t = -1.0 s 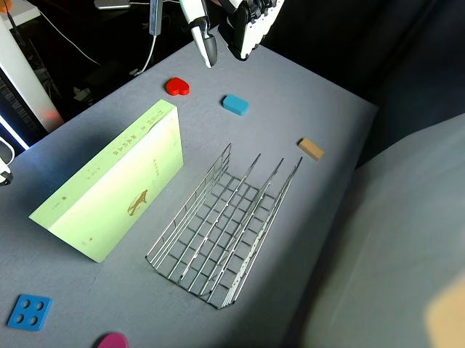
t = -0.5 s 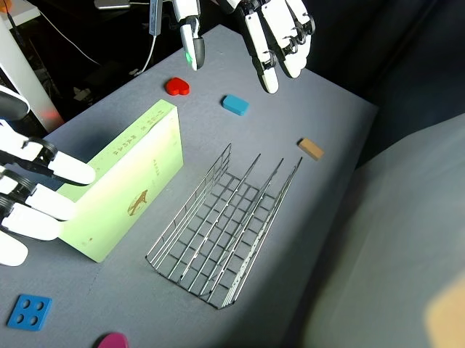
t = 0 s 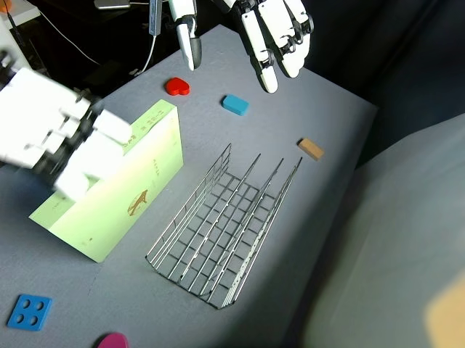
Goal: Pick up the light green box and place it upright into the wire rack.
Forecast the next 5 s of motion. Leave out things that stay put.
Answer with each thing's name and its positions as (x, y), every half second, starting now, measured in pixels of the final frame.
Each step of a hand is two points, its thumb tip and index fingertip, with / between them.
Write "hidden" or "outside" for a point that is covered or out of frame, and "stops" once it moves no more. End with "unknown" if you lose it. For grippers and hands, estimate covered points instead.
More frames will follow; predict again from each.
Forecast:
light green box: (116, 181) (116, 181) (116, 181) (116, 181) (116, 181) (113, 181) (105, 180) (97, 179) (101, 189) (139, 172) (176, 162)
left robot hand: (62, 116)/(130, 138) (96, 130)/(173, 146) (113, 135)/(188, 143) (119, 140)/(189, 149) (125, 146)/(185, 158) (124, 147)/(173, 157) (118, 143)/(162, 152) (112, 140)/(152, 147) (114, 129)/(160, 137) (148, 112)/(201, 117) (170, 118)/(229, 111)
right robot hand: (193, 70)/(272, 91) (194, 70)/(270, 92) (198, 67)/(275, 89) (212, 66)/(286, 85) (213, 65)/(287, 85) (213, 65)/(286, 85) (215, 64)/(286, 84) (216, 64)/(286, 83) (220, 60)/(288, 78) stops

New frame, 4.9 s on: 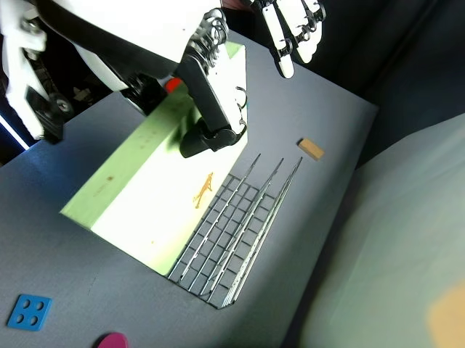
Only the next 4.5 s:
light green box: (171, 162) (191, 163) (197, 174) (199, 187) (202, 195) (203, 198) (201, 200) (202, 199) stops
left robot hand: (166, 117)/(225, 110) (185, 124)/(242, 116) (194, 143)/(244, 132) (198, 161)/(245, 146) (201, 173)/(247, 157) (201, 178)/(248, 161) (197, 180)/(247, 163) (163, 172)/(225, 165) (122, 162)/(197, 166) (81, 152)/(170, 167)
right robot hand: (220, 59)/(288, 77) (219, 59)/(284, 80) (219, 59)/(285, 79) (219, 59)/(284, 79) (219, 59)/(283, 79) (218, 59)/(282, 80) (217, 59)/(282, 80) (210, 59)/(278, 81) (203, 59)/(273, 82) (195, 59)/(267, 83)

